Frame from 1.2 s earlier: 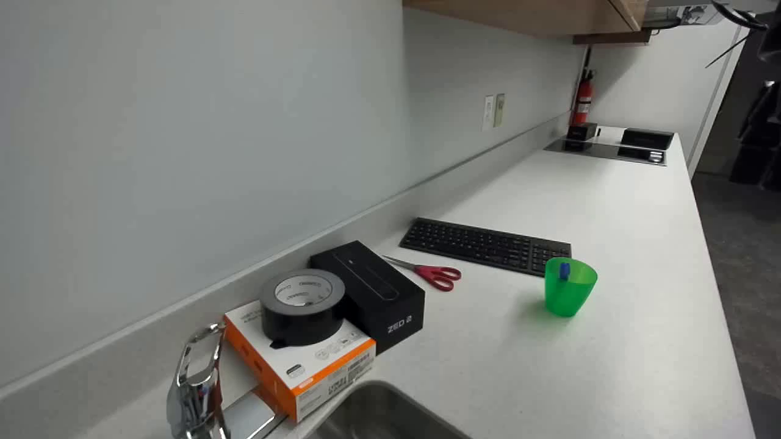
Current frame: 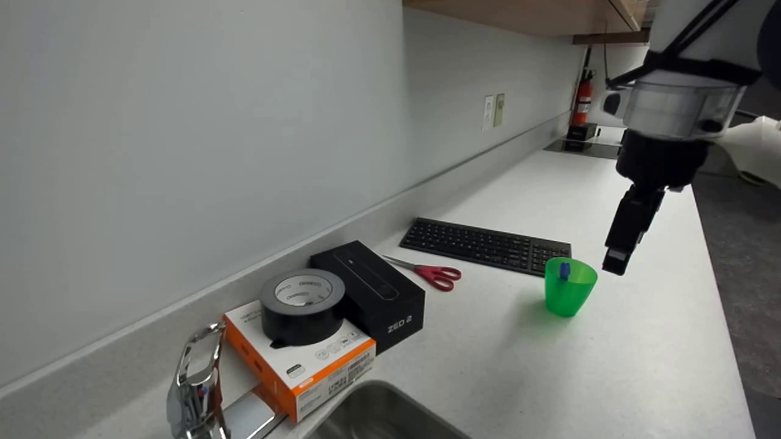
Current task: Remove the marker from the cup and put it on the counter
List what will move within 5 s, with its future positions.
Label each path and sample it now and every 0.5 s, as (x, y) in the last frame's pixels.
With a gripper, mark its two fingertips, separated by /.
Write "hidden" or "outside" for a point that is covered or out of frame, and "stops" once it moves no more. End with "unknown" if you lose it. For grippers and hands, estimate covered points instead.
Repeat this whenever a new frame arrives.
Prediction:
gray marker with blue cap: (564, 289) (564, 289) (564, 289) (562, 289) (561, 290) (561, 284) (565, 268) (566, 268) (544, 311) (509, 349) (465, 345)
black robot gripper: (613, 272)/(619, 248) (590, 277)/(599, 253) (568, 282)/(580, 259) (561, 281)/(571, 264) (556, 279)/(564, 268) (557, 271)/(563, 264) (567, 253)/(572, 247) (572, 253)/(576, 246) (549, 293)/(555, 285) (514, 334)/(524, 320) (497, 343)/(519, 311)

